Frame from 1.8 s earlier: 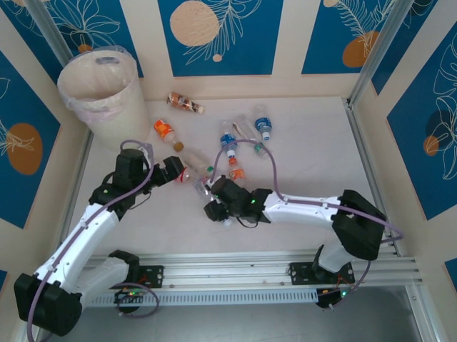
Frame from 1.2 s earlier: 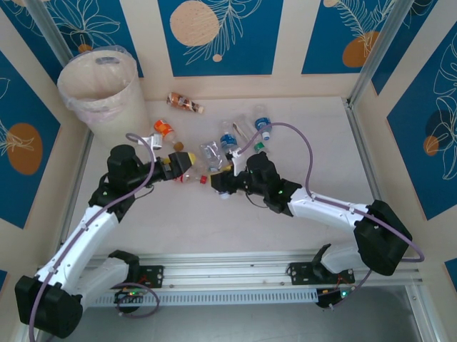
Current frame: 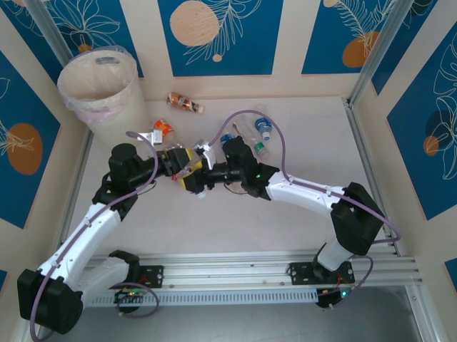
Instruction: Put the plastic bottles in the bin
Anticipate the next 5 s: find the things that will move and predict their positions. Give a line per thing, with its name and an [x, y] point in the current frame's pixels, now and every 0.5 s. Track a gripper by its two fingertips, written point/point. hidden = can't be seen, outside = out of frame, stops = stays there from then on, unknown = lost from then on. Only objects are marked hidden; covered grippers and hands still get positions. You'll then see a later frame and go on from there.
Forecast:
clear bottle with white cap: [189, 169] [159, 143] [121, 109] [90, 82] [73, 69] [74, 81] [79, 92] stops
robot's left gripper: [183, 152]/[191, 151] [160, 139]/[169, 135] [105, 93]/[119, 86] [68, 74]/[85, 68] [46, 57]/[63, 51] [57, 69]/[81, 54] [68, 76]/[90, 56] [133, 131]/[154, 115] [157, 168]/[174, 149] [165, 179]/[177, 158] [159, 179]/[168, 159]
robot's right gripper: [180, 180]/[186, 172] [199, 159]/[212, 145] [223, 138]/[244, 135] [230, 142]/[252, 141] [236, 150]/[257, 151] [229, 149]/[252, 149] [230, 146]/[253, 146] [232, 143]/[253, 144] [246, 153]/[268, 152] [252, 162]/[274, 159] [253, 162]/[276, 157]

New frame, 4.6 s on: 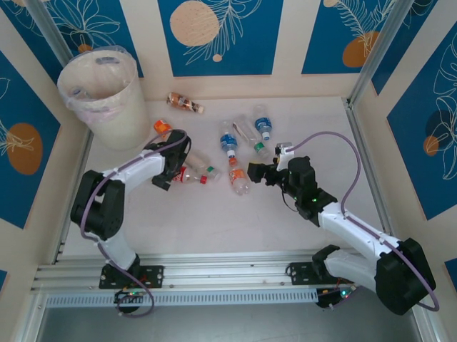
cola bottle with red label: [174, 172] [174, 172] [174, 173] [174, 182] [172, 175] [174, 147] [169, 108] [138, 63] [119, 36] hidden hidden
robot's left gripper: [164, 182]/[176, 160] [159, 178]/[166, 159] [160, 176]/[166, 164] [161, 176]/[168, 167] [164, 161]/[174, 156] [182, 140]/[190, 140] [166, 90]/[178, 91] [127, 47]/[141, 45] [102, 18]/[116, 15] [92, 29]/[109, 26] [95, 45]/[122, 36]
robot's right gripper: [251, 162]/[274, 159] [254, 162]/[276, 158] [254, 166]/[277, 162] [251, 160]/[273, 156] [248, 150]/[269, 148] [240, 135]/[260, 135] [233, 130]/[252, 129] [237, 130]/[257, 126] [235, 136]/[256, 131] [234, 134]/[256, 131] [237, 134]/[260, 132]

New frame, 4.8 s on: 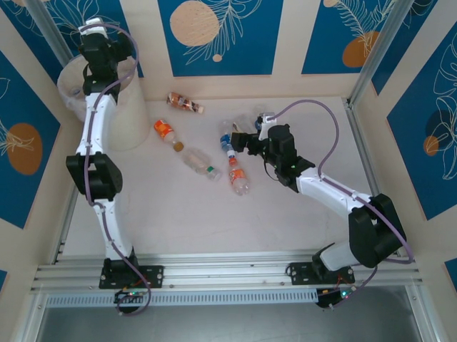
clear bottle with orange label and cap: [238, 177] [238, 177] [238, 177] [238, 177] [238, 177] [235, 170] [221, 157] [209, 157] [209, 157] [189, 142] [164, 122]
robot's left gripper: [92, 43]/[119, 34] [101, 48]/[125, 35] [142, 75]/[165, 64] [165, 103]/[185, 91] [175, 126]/[194, 116] [188, 132]/[204, 124] [206, 138]/[218, 131] [210, 134]/[214, 132] [210, 134]/[214, 132] [184, 116]/[189, 114] [139, 105]/[146, 101]
robot's right gripper: [235, 133]/[258, 131] [243, 139]/[266, 140] [239, 168]/[262, 170] [227, 181]/[247, 179] [232, 183]/[245, 181] [232, 177]/[244, 175] [216, 165]/[226, 161] [204, 165]/[212, 160] [203, 167]/[213, 159] [222, 149]/[241, 140] [243, 140]/[265, 139]

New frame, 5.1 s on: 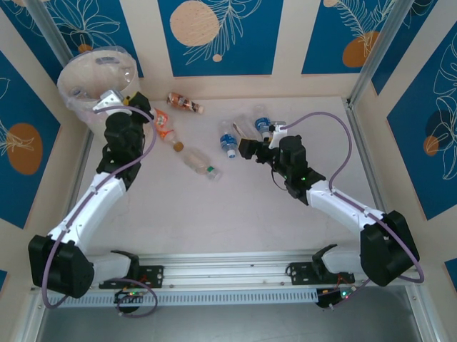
clear bottle with orange label and cap: [158, 117] [113, 80] [102, 68] hidden [102, 94] hidden hidden [102, 94] stops
water bottle with blue label: [228, 139] [228, 139] [228, 139] [228, 139] [228, 139] [228, 139] [228, 139] [228, 139] [225, 139] [220, 142] [214, 145]
robot's left gripper: [129, 98]/[136, 93] [85, 58]/[95, 53] [83, 42]/[93, 40] [80, 36]/[90, 35] [85, 36]/[111, 28] [101, 54]/[121, 41] [110, 79]/[124, 61] [159, 123]/[170, 108] [157, 138]/[172, 125] [157, 142]/[173, 132] [187, 136]/[197, 130]
robot's right gripper: [243, 139]/[265, 139] [244, 137]/[266, 136] [249, 135]/[272, 135] [240, 134]/[263, 135] [230, 132]/[253, 131] [238, 131]/[260, 130] [244, 142]/[265, 140] [220, 141]/[241, 142] [216, 140]/[237, 140] [222, 147]/[236, 146] [207, 144]/[218, 140]

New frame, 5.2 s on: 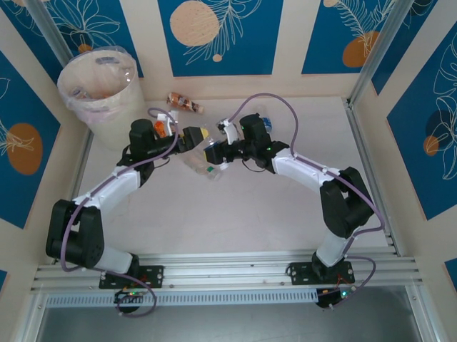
water bottle with blue label: [212, 146] [208, 146] [204, 145] [193, 139] [158, 113] [122, 86] [94, 63] [90, 67] [97, 92] [94, 98] hidden
robot's left gripper: [198, 138]/[208, 133] [198, 131]/[208, 126] [205, 131]/[210, 127] [189, 122]/[198, 119] [154, 114]/[168, 110] [109, 73]/[129, 70] [68, 41]/[90, 37] [64, 42]/[81, 35] [56, 53]/[81, 38] [77, 58]/[103, 45] [122, 67]/[148, 58]
robot's right gripper: [204, 153]/[213, 148] [201, 155]/[206, 150] [198, 155]/[204, 152] [217, 140]/[231, 134] [251, 137]/[272, 142] [256, 135]/[278, 143] [254, 135]/[276, 143] [252, 135]/[273, 142] [250, 133]/[271, 141] [254, 131]/[276, 137] [262, 130]/[284, 134]

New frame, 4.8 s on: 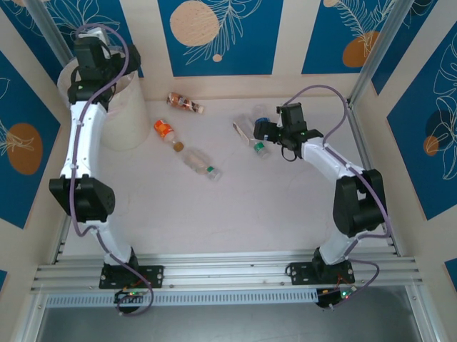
water bottle with blue label: [263, 123] [263, 123] [263, 123] [265, 122] [259, 131] [247, 146] [237, 159] [233, 159] [226, 156] [196, 139] [177, 128]
robot's left gripper: [106, 61]/[132, 52] [146, 97]/[168, 88] [152, 124]/[171, 113] [149, 126]/[169, 115] [164, 131]/[181, 121] [205, 139]/[218, 135] [226, 148]/[239, 144] [229, 147]/[238, 145] [221, 144]/[230, 141] [188, 127]/[199, 124] [139, 91]/[155, 88]
robot's right gripper: [259, 130]/[282, 134] [264, 129]/[283, 132] [259, 125]/[277, 129] [260, 130]/[271, 132] [266, 132]/[275, 133] [255, 161]/[264, 161] [234, 174]/[242, 172] [232, 174]/[240, 171] [230, 173]/[247, 164] [268, 152]/[291, 155] [280, 151]/[302, 160]

